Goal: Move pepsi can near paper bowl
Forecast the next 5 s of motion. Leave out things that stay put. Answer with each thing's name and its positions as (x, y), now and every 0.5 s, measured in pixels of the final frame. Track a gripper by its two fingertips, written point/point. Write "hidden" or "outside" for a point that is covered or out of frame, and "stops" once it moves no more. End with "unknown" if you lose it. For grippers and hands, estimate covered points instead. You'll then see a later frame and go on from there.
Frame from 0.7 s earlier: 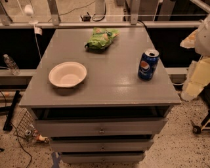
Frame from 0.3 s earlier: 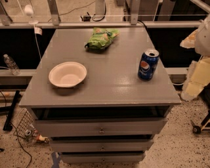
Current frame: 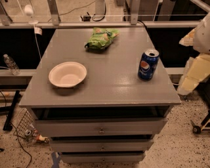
blue Pepsi can: (148, 65) (148, 65) (148, 65) (148, 65) (148, 65) (148, 64) (147, 63) (145, 61) (143, 57) (137, 59) (119, 63)
robot gripper: (181, 92)/(180, 43) (173, 85)/(176, 40) (167, 80)/(175, 39) (161, 77)/(173, 40) (151, 74)/(168, 43) (144, 71)/(161, 46) (140, 66)/(152, 49) (139, 61)/(146, 49) (137, 57)/(145, 45) (131, 59)/(139, 46) (114, 64)/(119, 50)

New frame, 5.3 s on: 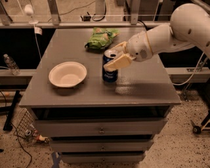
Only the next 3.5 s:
blue Pepsi can: (110, 66) (99, 69) (92, 70) (92, 71) stops
robot gripper: (105, 68)/(109, 53) (95, 70)/(98, 56) (88, 72)/(90, 57) (87, 73)/(89, 58) (87, 73)/(89, 58) (87, 75)/(88, 57) (89, 81)/(87, 53) (109, 81)/(108, 48)

